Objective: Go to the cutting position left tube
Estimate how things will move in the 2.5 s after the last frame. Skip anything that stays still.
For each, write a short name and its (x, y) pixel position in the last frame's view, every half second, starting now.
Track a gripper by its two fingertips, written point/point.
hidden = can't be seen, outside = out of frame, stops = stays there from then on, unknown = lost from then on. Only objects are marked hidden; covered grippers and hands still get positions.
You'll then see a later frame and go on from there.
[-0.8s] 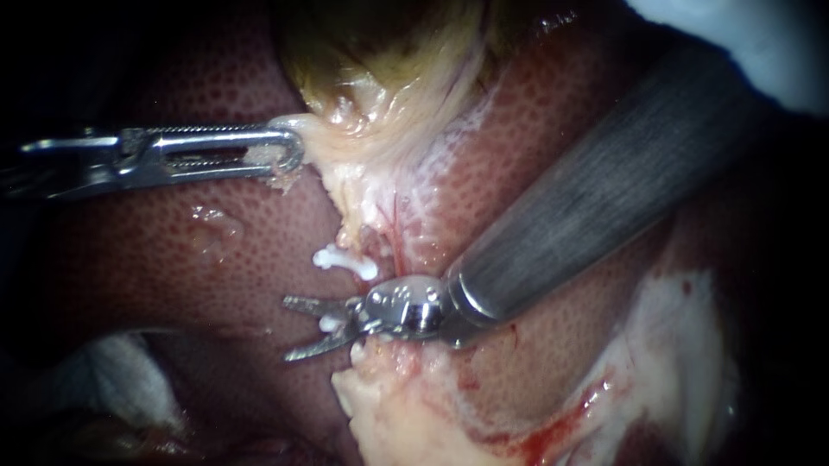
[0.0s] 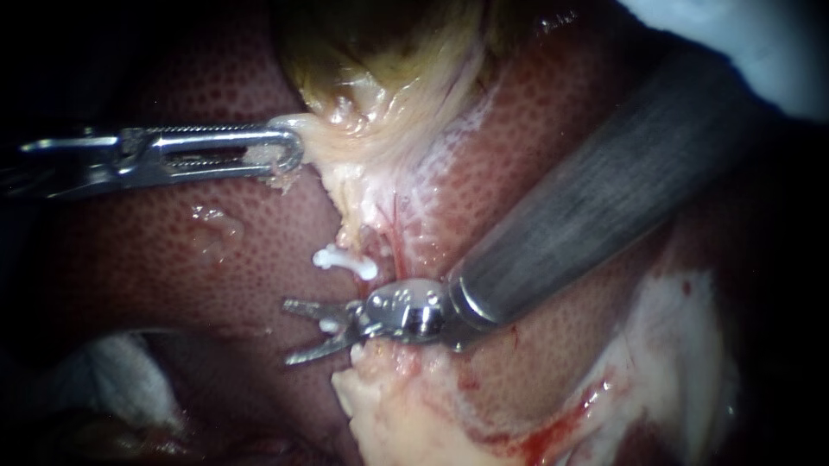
right gripper: (282, 306)/(285, 361) (359, 298)/(366, 356) (373, 275)/(373, 331) (349, 271)/(346, 326) (320, 274)/(316, 327) (297, 276)/(291, 328)

